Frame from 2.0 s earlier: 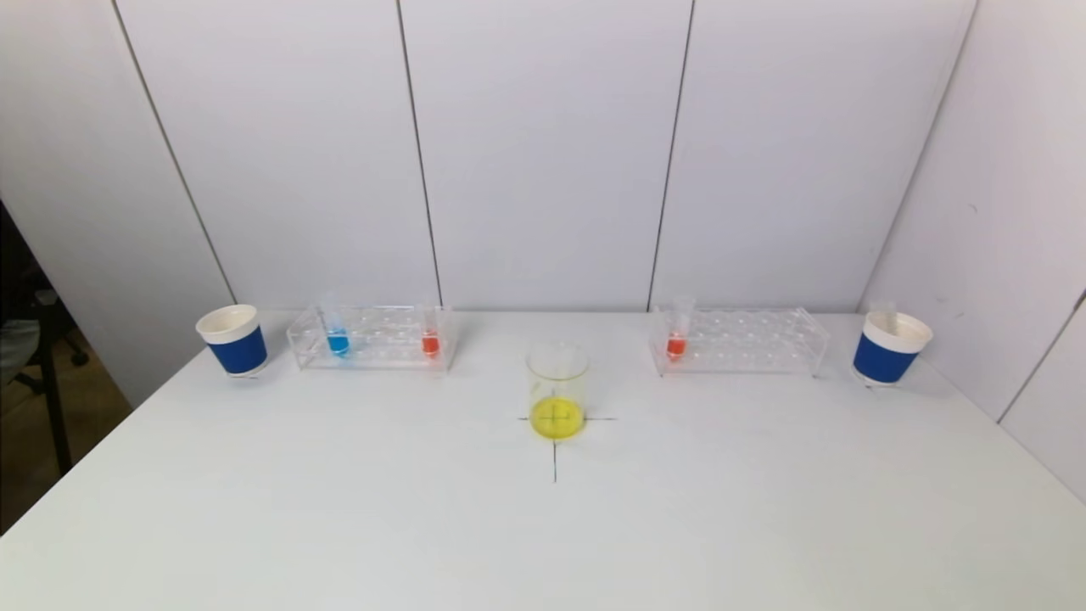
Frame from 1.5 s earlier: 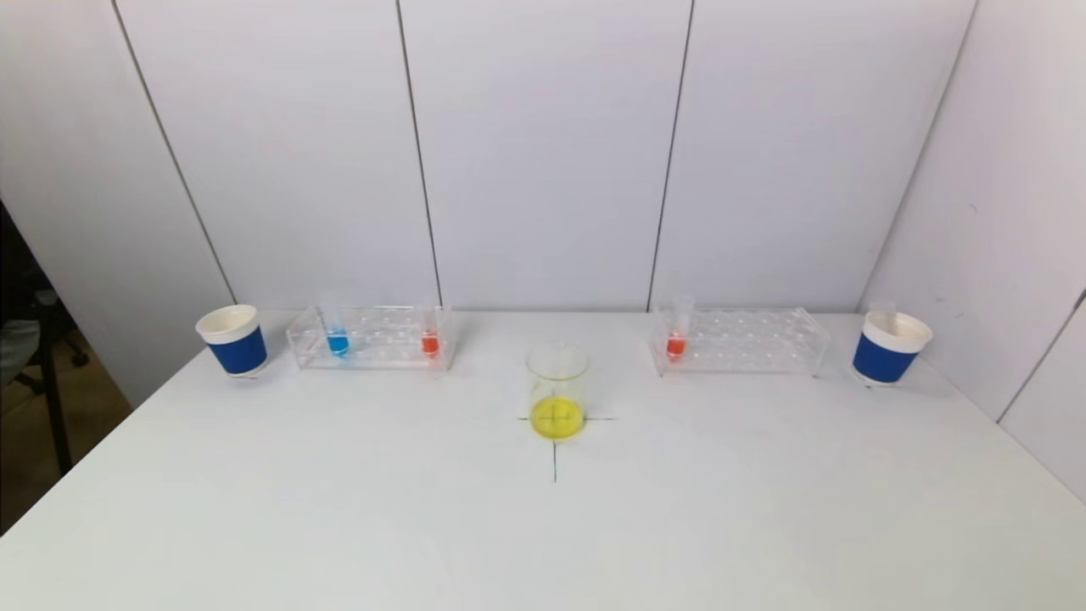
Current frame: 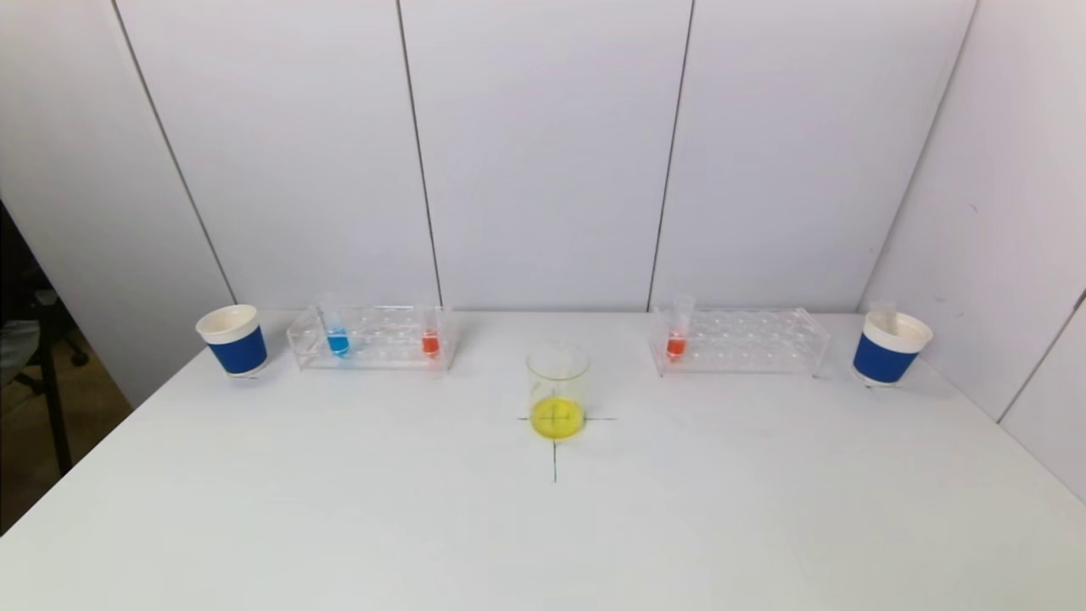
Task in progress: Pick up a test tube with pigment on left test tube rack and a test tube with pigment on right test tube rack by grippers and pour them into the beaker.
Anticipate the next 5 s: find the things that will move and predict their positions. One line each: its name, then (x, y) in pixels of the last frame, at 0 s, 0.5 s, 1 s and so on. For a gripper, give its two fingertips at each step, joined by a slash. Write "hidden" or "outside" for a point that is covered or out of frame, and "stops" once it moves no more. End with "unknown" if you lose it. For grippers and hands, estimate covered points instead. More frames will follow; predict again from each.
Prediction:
robot's left gripper: outside outside outside outside outside/(62, 232) (112, 220)/(236, 225) (246, 238)/(347, 241) (314, 268)/(399, 268) (354, 297)/(430, 295) (373, 310)/(444, 307) (373, 308)/(441, 304)

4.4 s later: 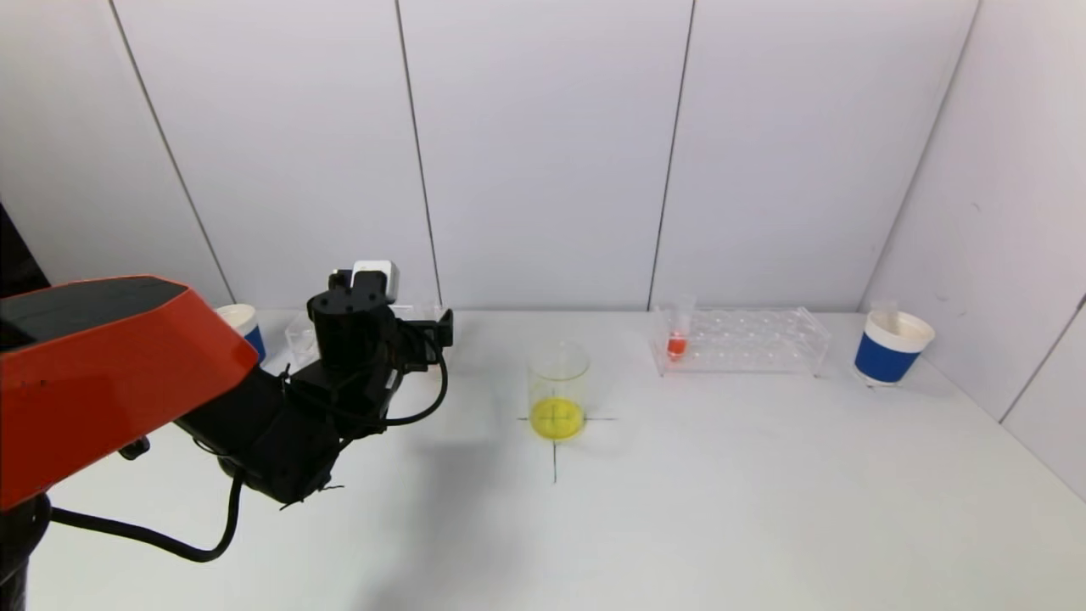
robot's left gripper: (371, 308)/(442, 305) (375, 309)/(443, 305) (375, 306)/(441, 300) (381, 305)/(446, 299) (384, 304)/(449, 299) (385, 308)/(449, 304) (389, 309)/(453, 307) stops

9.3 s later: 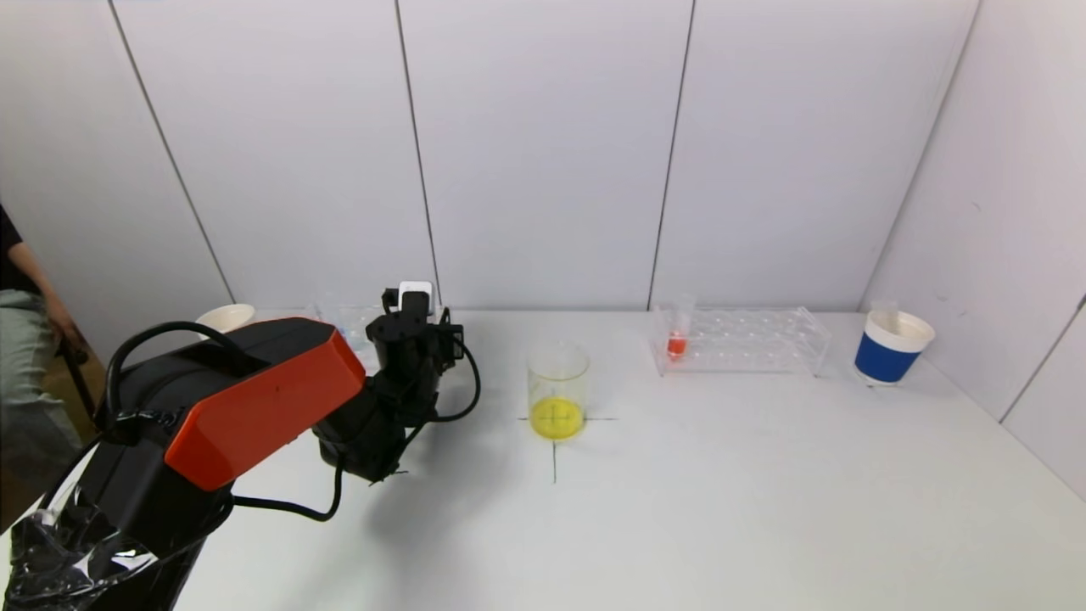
test tube with red pigment: (429, 329) (429, 328) (429, 326) (427, 319) (426, 313) (426, 311) (424, 306) (422, 297) (417, 279) (416, 260) (434, 233)
robot's left gripper: (416, 306)/(438, 306) (416, 306)/(438, 306) (415, 304)/(437, 303) (415, 292)/(431, 291) (416, 289)/(431, 288) (415, 288)/(431, 287) (414, 284)/(430, 283) (411, 276)/(427, 275) (406, 258)/(423, 258) (400, 232)/(418, 232) (403, 195)/(422, 195)

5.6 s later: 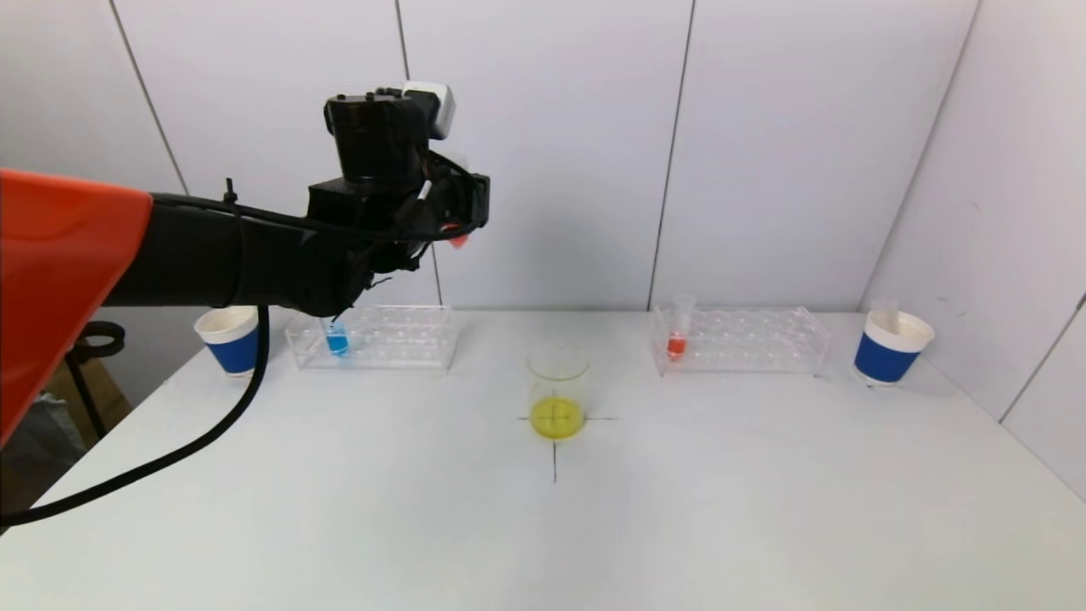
test tube with red pigment: (455, 202) (499, 199) (522, 211) (528, 227) (526, 245) (526, 255) (527, 267) (527, 281) (531, 285) stops
robot's left gripper: (447, 161)/(466, 163) (497, 158)/(515, 162) (526, 171)/(541, 178) (538, 191)/(550, 202) (545, 215)/(553, 230) (542, 232)/(548, 249) (544, 246)/(549, 264) (545, 260)/(548, 279) (546, 263)/(548, 281) (554, 257)/(556, 275) (558, 266)/(559, 283)

